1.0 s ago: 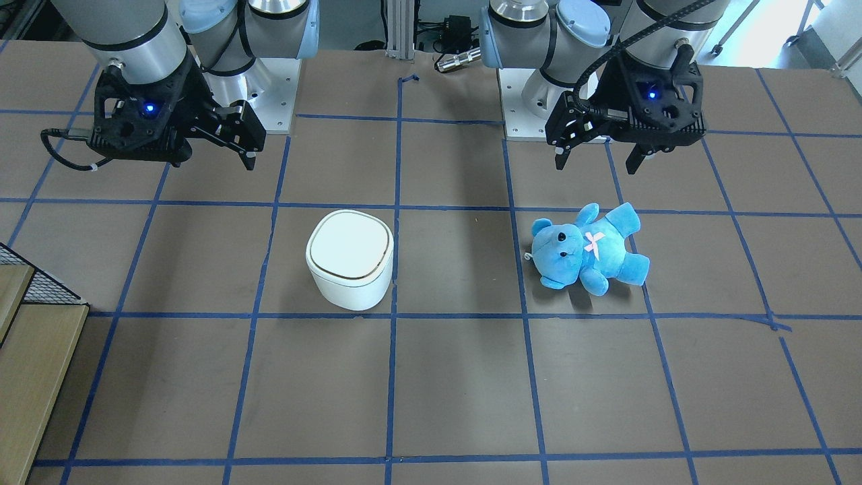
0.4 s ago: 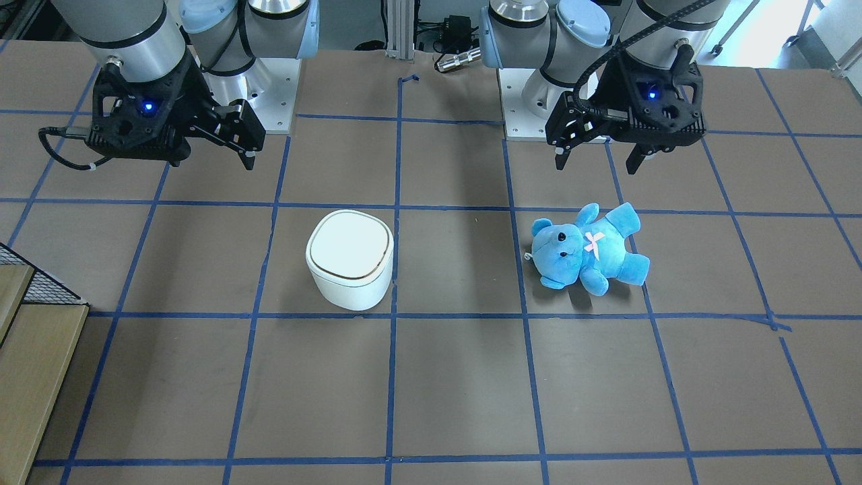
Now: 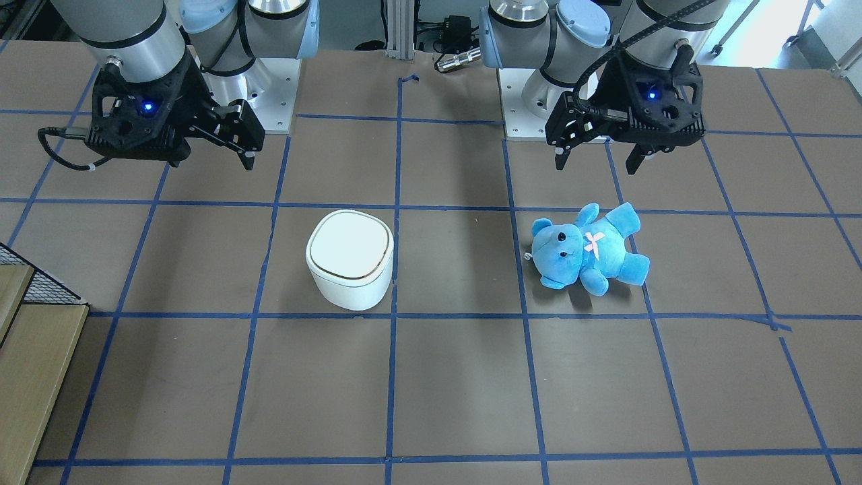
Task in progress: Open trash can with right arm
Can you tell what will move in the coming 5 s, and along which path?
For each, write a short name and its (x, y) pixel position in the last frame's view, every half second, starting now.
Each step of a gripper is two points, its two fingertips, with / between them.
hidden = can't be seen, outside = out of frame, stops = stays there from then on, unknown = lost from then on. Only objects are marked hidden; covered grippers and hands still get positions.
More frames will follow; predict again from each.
robot's right gripper: (245, 159)/(177, 153) (243, 160)/(175, 155) (242, 162)/(174, 156) (282, 164)/(237, 162) (320, 173)/(319, 173) (323, 187)/(323, 187) (322, 215)/(322, 215) (322, 225)/(322, 225) (323, 219)/(322, 219) (323, 220)/(323, 220) (322, 210)/(321, 210)

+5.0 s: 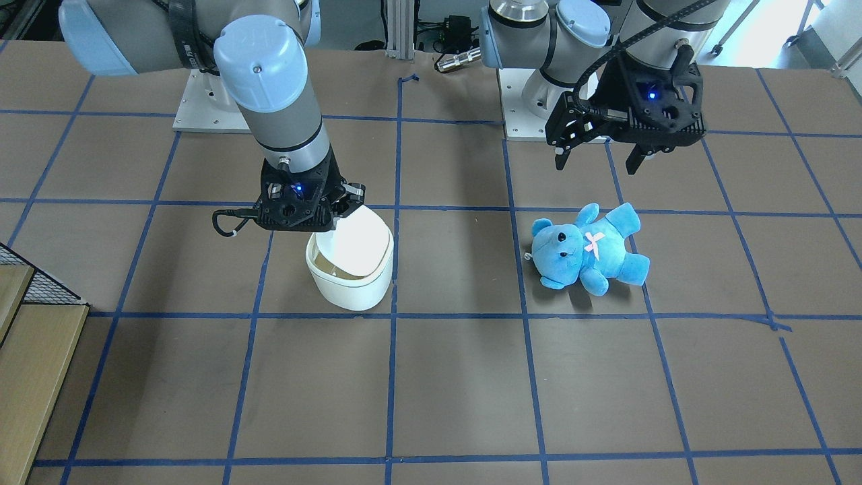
robot's right gripper: (322, 211)/(321, 211) (325, 202)/(293, 201) (282, 200)/(215, 205) (232, 203)/(162, 212) (210, 180)/(138, 182) (211, 157)/(141, 156) (216, 154)/(145, 154) (225, 162)/(152, 160) (245, 173)/(170, 174) (198, 179)/(121, 179) (195, 177)/(119, 174)

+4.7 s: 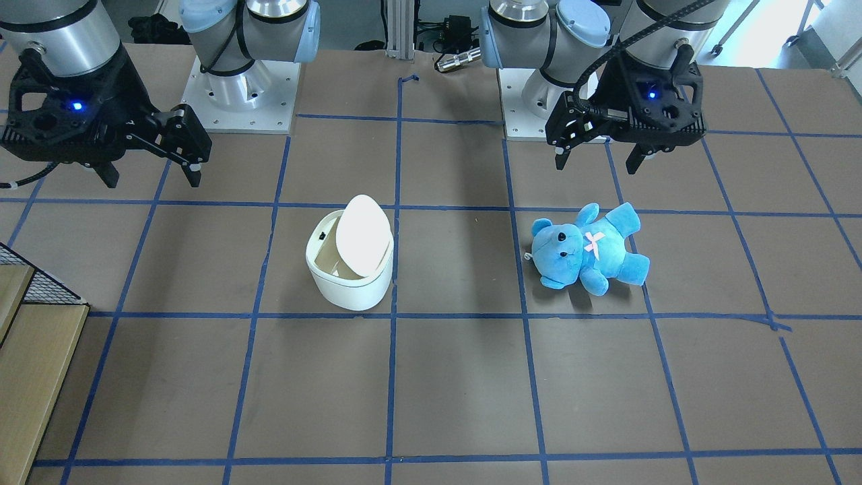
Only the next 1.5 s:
robot's right gripper: (194, 179)/(118, 177) (197, 177)/(122, 174) (217, 179)/(144, 177) (225, 178)/(152, 177)

